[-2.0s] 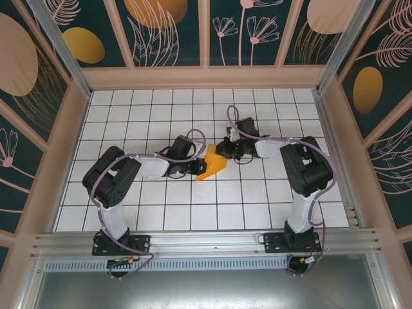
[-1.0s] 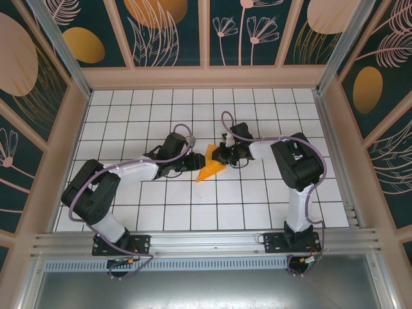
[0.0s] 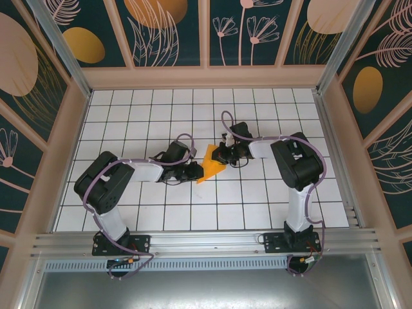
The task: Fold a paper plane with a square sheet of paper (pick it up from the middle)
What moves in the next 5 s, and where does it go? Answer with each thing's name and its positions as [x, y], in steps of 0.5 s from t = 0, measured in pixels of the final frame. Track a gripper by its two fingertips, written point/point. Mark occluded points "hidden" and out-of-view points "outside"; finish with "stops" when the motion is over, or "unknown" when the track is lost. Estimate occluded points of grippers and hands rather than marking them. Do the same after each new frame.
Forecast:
robot's left gripper: [201, 176]/[203, 175] [199, 178]/[202, 177] [195, 174]/[199, 173] [206, 166]/[208, 165] [205, 173]/[207, 172] [203, 176]/[205, 176] [203, 172]/[205, 172] [203, 180]/[205, 179] [202, 181]/[204, 180] [204, 174]/[206, 174] [202, 177]/[203, 177]

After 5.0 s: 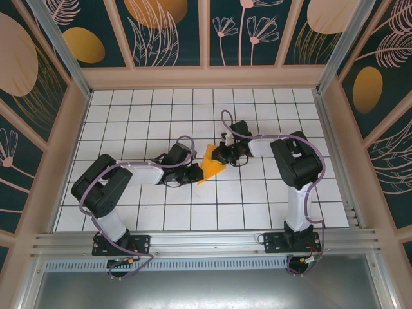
robot's right gripper: [211, 160]/[211, 160] [211, 160]/[211, 160] [207, 160]/[207, 160] [205, 169]/[205, 169] [205, 169]/[205, 169] [204, 169]/[204, 169] [207, 165]/[207, 165] [226, 143]/[226, 143] [207, 157]/[207, 157] [203, 168]/[203, 168] [222, 147]/[222, 147]

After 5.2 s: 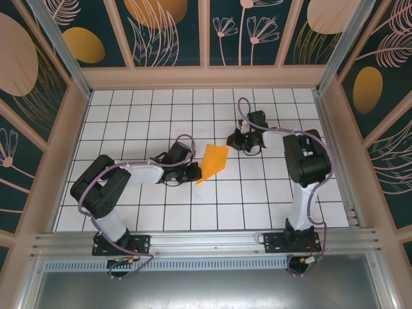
robot's left gripper: [200, 176]/[201, 175] [193, 148]/[209, 144] [186, 153]/[202, 149] [196, 162]/[202, 161] [198, 166]/[201, 165] [198, 165]/[199, 164] [197, 166]/[198, 166] [199, 161]/[205, 160] [198, 161]/[204, 160] [199, 159]/[200, 159] [199, 158]/[199, 158]
robot's right gripper: [227, 144]/[227, 144] [218, 147]/[225, 153] [210, 156]/[217, 162] [210, 155]/[216, 161] [209, 155]/[215, 161] [210, 156]/[216, 161] [209, 155]/[216, 160] [211, 154]/[218, 160] [213, 151]/[220, 157] [211, 151]/[217, 157] [208, 156]/[213, 160]

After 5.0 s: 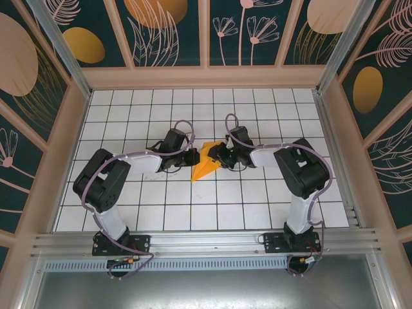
orange paper sheet: [207, 159] [206, 159] [205, 159] [205, 155] [207, 141] [205, 129] [200, 129] [193, 130] [176, 126] hidden [176, 148]
robot's left gripper: [199, 158]/[199, 158] [192, 157]/[198, 156] [171, 153]/[185, 147] [168, 154]/[185, 147] [174, 155]/[188, 148] [188, 149]/[195, 141] [192, 142]/[194, 140] [190, 142]/[190, 141] [160, 135]/[161, 135] [168, 150]/[177, 150] [156, 143]/[173, 137]
robot's right gripper: [208, 156]/[213, 160] [203, 157]/[206, 160] [198, 158]/[201, 160] [199, 161]/[202, 163] [206, 145]/[206, 145] [199, 131]/[199, 132] [195, 133]/[196, 134] [203, 133]/[207, 138] [227, 135]/[237, 142] [233, 140]/[243, 146] [198, 146]/[203, 148]

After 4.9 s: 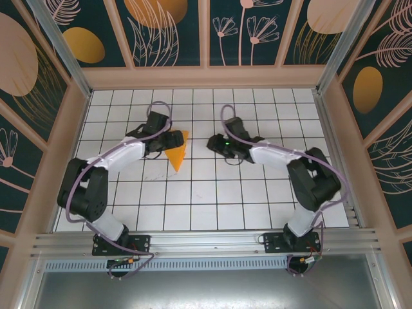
orange paper sheet: [176, 148] [175, 149] [189, 152] [193, 155] [197, 158] [201, 160] stops
robot's left gripper: [163, 144]/[179, 140] [140, 150]/[158, 140] [141, 149]/[159, 139] [152, 148]/[169, 139] [156, 150]/[172, 141] [160, 156]/[174, 146] [172, 164]/[183, 155] [183, 168]/[188, 164] [188, 167]/[192, 163] [191, 166]/[195, 162] [194, 162]/[195, 162]
robot's right gripper: [210, 145]/[216, 148] [169, 153]/[173, 154] [187, 162]/[191, 162] [199, 154]/[205, 154] [191, 151]/[196, 152] [190, 158]/[196, 158] [203, 161]/[207, 162] [208, 164]/[212, 166] [209, 164]/[212, 166] [209, 164]/[212, 166] [205, 163]/[213, 166]

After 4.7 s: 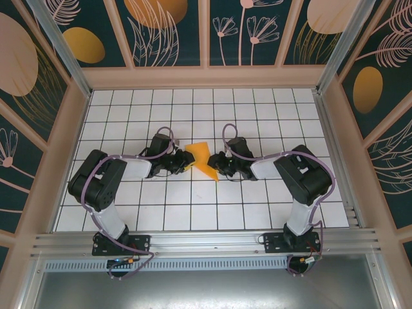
robot's left gripper: [193, 164]/[196, 161] [195, 162]/[195, 162] [195, 161]/[195, 161] [195, 161]/[195, 160] [194, 161]/[196, 159] [180, 150]/[186, 143] [186, 156]/[191, 150] [195, 158]/[199, 153] [196, 160]/[200, 156] [197, 161]/[200, 158] [197, 163]/[200, 160]
robot's right gripper: [208, 163]/[212, 166] [203, 164]/[213, 164] [201, 167]/[211, 163] [201, 168]/[208, 165] [205, 167]/[207, 166] [207, 165]/[207, 165] [206, 162]/[206, 162] [204, 167]/[205, 167] [203, 168]/[205, 168] [202, 168]/[202, 168] [201, 168]/[202, 168]

